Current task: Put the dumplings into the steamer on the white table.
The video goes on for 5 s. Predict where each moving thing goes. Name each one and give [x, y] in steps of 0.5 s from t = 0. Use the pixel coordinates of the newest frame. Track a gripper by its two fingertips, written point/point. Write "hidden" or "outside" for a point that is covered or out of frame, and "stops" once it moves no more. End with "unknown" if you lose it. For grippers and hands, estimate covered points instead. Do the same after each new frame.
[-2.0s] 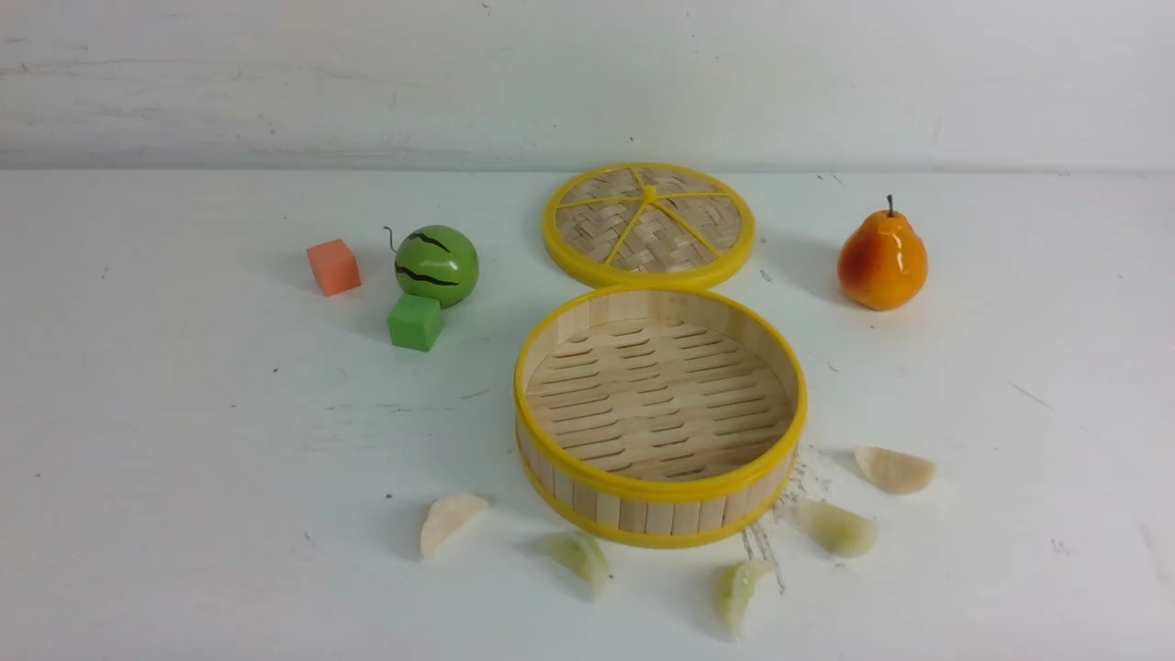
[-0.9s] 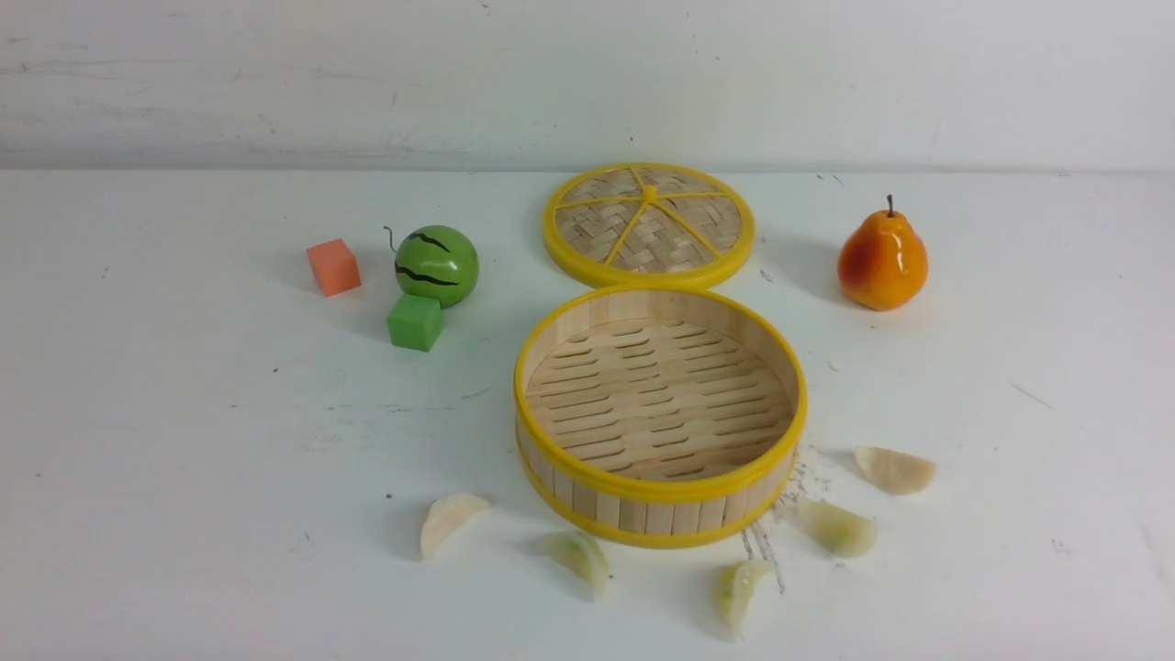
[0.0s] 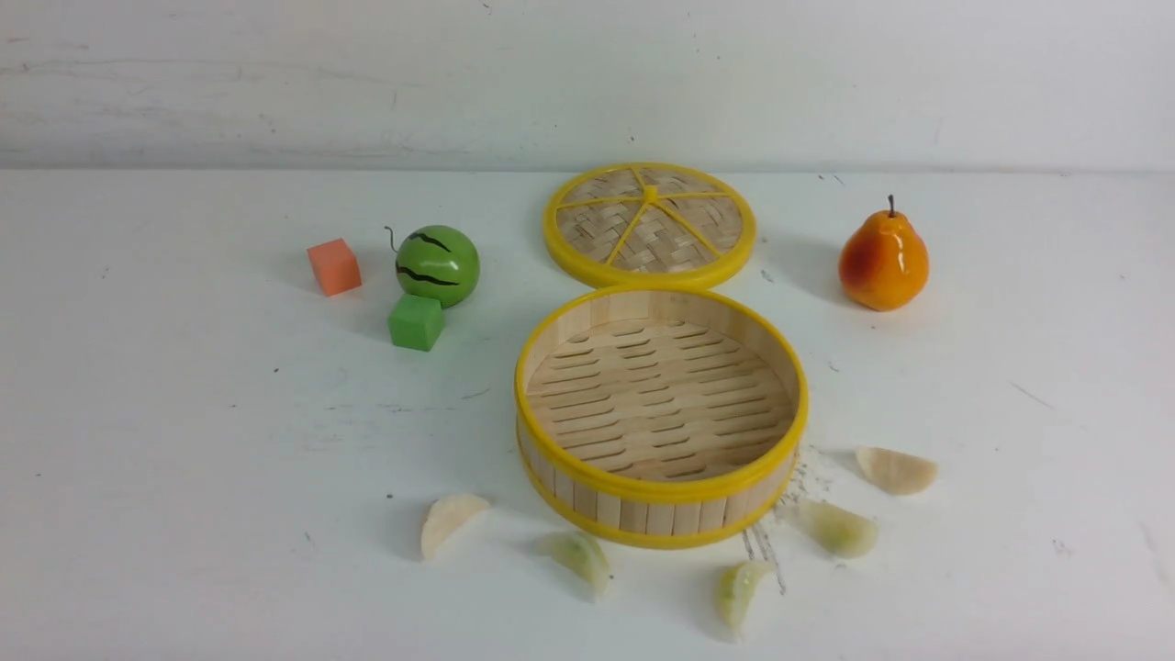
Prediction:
white dumpling: [450, 523] [450, 523] [450, 523] [449, 524] [446, 524] [444, 525] [454, 490] [520, 421] [717, 343] [717, 371] [719, 371]
robot's left gripper: outside outside/[69, 656] [81, 639]/[66, 604] [8, 505]/[8, 505] [211, 530]/[220, 533] [362, 484]/[458, 525] [420, 504]/[471, 522] [523, 368]/[552, 373] [716, 337]/[743, 336] [673, 336]/[753, 337] [592, 199]/[678, 219]
robot's right gripper: outside outside outside outside [992, 625]/[993, 623] [991, 632]/[993, 629] [991, 635]/[994, 631] [984, 596]/[988, 591] [982, 587]/[987, 582] stops

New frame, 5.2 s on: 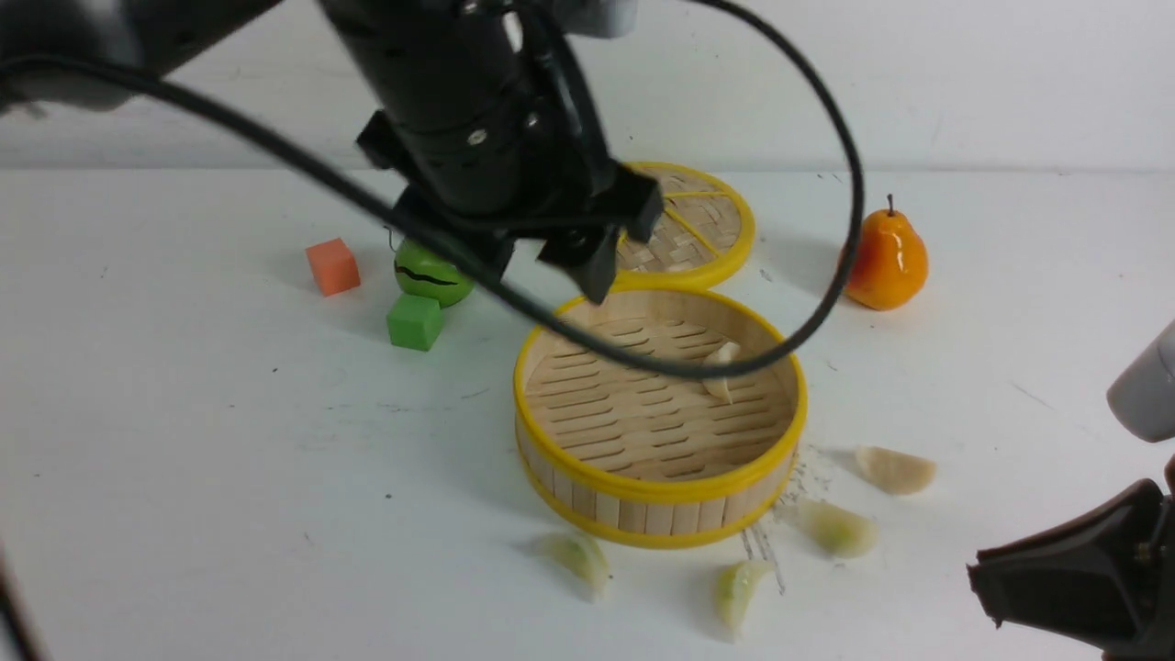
pale green dumpling: [576, 560] [576, 560] [571, 562] [556, 568] [541, 574] [564, 412] [627, 375] [654, 371] stops
robot's left gripper: [506, 258]/[597, 285] [475, 534]/[565, 537] [519, 583]/[599, 584] [554, 563]/[630, 563] [549, 568]/[577, 571] [537, 410]/[568, 415] [647, 336]/[673, 341] [628, 359]/[685, 368] [552, 89]/[589, 94] [237, 439]/[237, 439] outside
robot's right gripper: [981, 589]/[988, 581] [976, 577]/[984, 567] [978, 568]/[987, 559] [978, 565]/[989, 554] [978, 566]/[990, 553] [977, 566]/[990, 553] [976, 567]/[990, 552] [976, 564]/[990, 549] [972, 558]/[974, 556] [819, 596]/[822, 593] [697, 564]/[778, 544]

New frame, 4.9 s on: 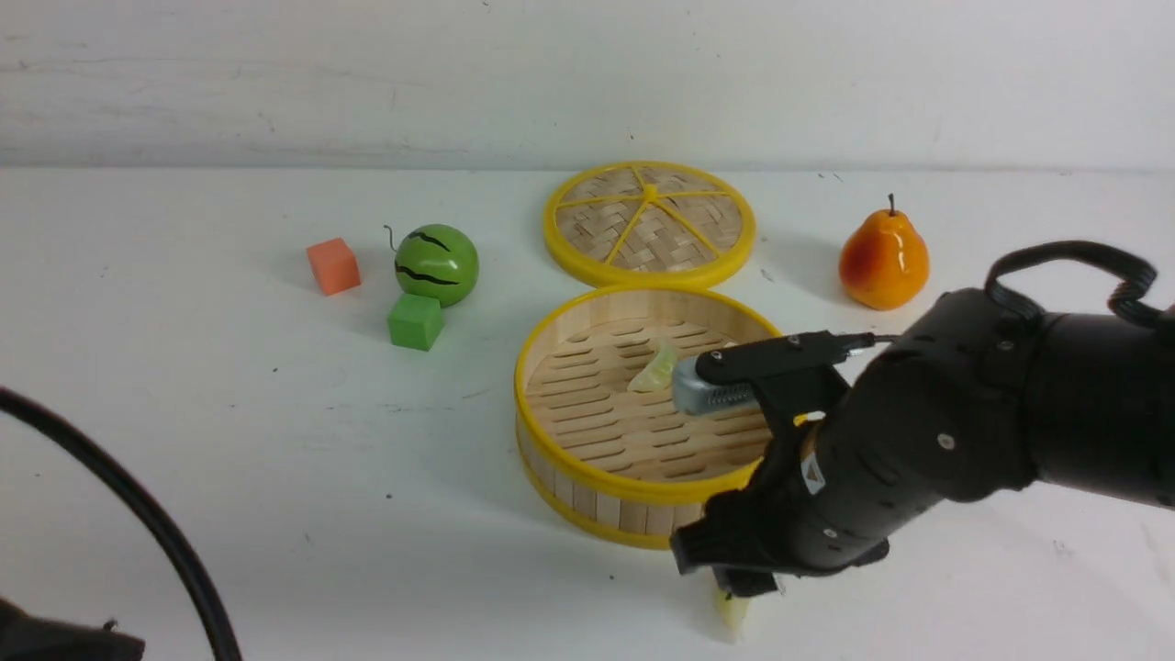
pale green dumpling: [654, 367] [654, 367] [654, 367] hidden hidden [679, 360] [679, 360] [679, 360] [679, 360] [679, 360] hidden
pale green dumpling: [740, 595] [734, 606] hidden hidden [632, 380] [622, 375] [622, 375] [622, 375] [622, 375] [622, 375] hidden
pale green dumpling: hidden hidden [837, 529] [837, 529] [837, 529] [837, 529] [839, 529] [843, 531] [848, 540] [734, 382] [626, 430]
robot's left gripper: [113, 653]/[113, 653] outside outside outside outside outside outside outside outside outside outside
robot's right gripper: [720, 575]/[782, 557] [697, 607]/[769, 594] [711, 509]/[744, 501] [579, 358]/[607, 347] [601, 395]/[653, 387] [647, 323]/[725, 286] [817, 496]/[890, 458] [814, 529]/[872, 492] [826, 551]/[852, 532] [710, 384]/[743, 367] [606, 435]/[638, 424]

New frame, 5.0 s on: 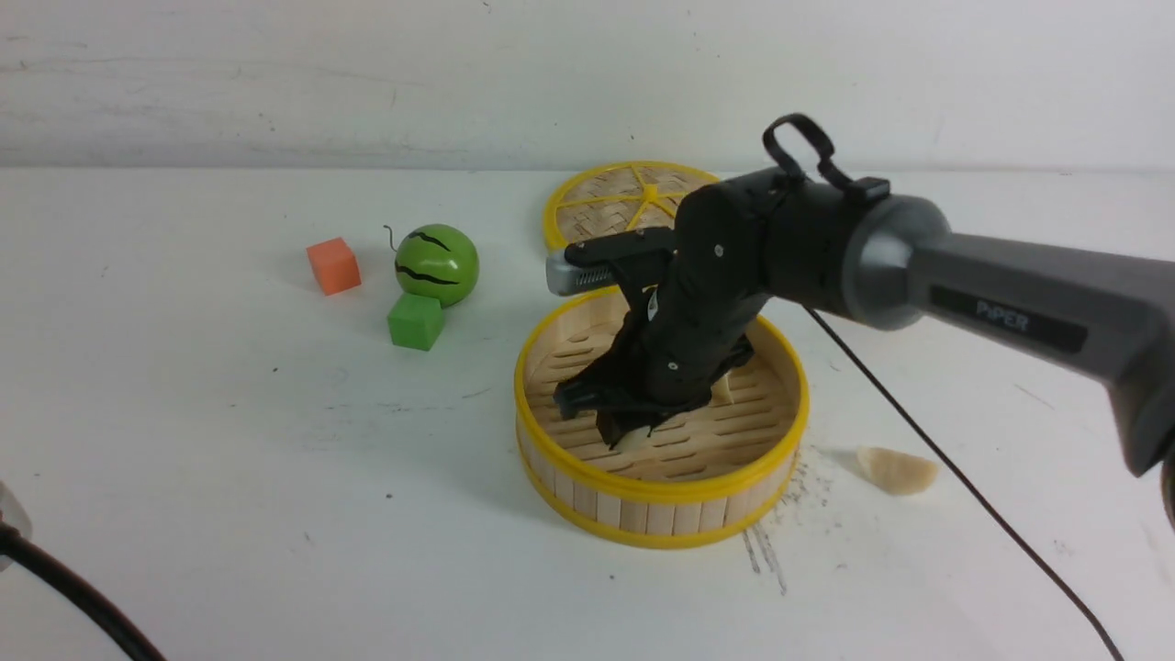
white dumpling: [894, 470] [894, 470] [896, 470] [899, 471] [870, 424] [756, 406] [675, 429] stops
robot's right gripper: [607, 429]/[639, 419] [660, 381]/[736, 343] [899, 424]/[954, 404] [870, 475]/[920, 463] [877, 484]/[906, 476] [695, 367]/[725, 353] [657, 436]/[704, 418] [771, 336]/[800, 320] [965, 305]/[979, 296] outside outside

